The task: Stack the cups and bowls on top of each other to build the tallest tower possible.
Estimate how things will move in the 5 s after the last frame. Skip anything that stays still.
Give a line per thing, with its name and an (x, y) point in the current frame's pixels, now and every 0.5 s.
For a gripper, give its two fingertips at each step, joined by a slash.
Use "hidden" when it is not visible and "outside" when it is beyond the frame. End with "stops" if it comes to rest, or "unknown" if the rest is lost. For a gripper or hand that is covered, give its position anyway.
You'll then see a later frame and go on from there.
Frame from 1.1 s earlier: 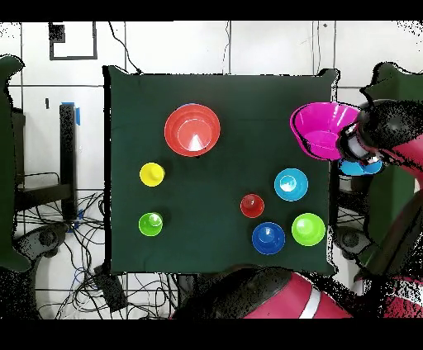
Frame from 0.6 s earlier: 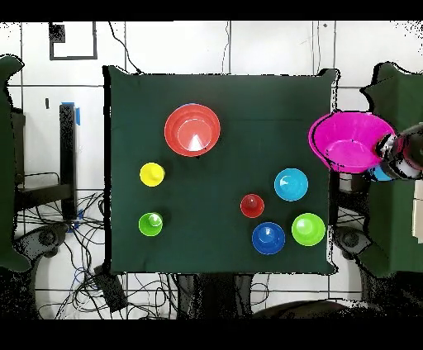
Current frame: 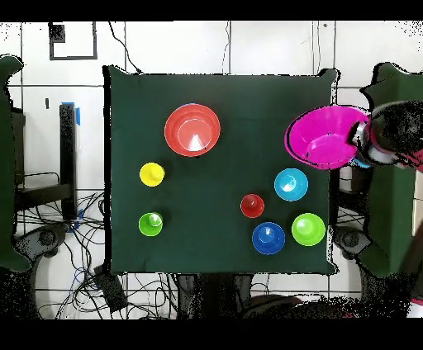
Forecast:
magenta bowl: (328, 137) (272, 119) (241, 112) (235, 116) (232, 122) (220, 124) (216, 122) (216, 122) (215, 127) (206, 130) (186, 125)
gripper: (361, 142)/(361, 142) (307, 121)/(307, 121) (278, 115)/(278, 115) (274, 119)/(274, 119) (270, 126)/(270, 126) (253, 127)/(253, 127) (248, 127)/(248, 127) (251, 125)/(251, 125) (250, 130)/(250, 130) (240, 133)/(240, 133) (224, 120)/(224, 120)

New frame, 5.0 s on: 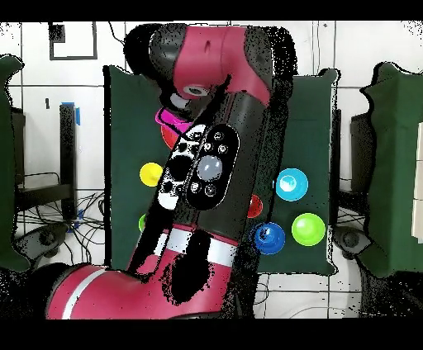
magenta bowl: (186, 125) (180, 120) (180, 121) (183, 123) (184, 123) (184, 121) (177, 109) (167, 94) (172, 83) (182, 81) (186, 84)
gripper: (226, 121)/(226, 121) (215, 110)/(215, 110) (210, 112)/(210, 112) (211, 118)/(211, 118) (211, 118)/(211, 118) (213, 117)/(213, 117) (203, 117)/(203, 117) (188, 114)/(188, 114) (191, 95)/(191, 95) (200, 98)/(200, 98) (207, 103)/(207, 103)

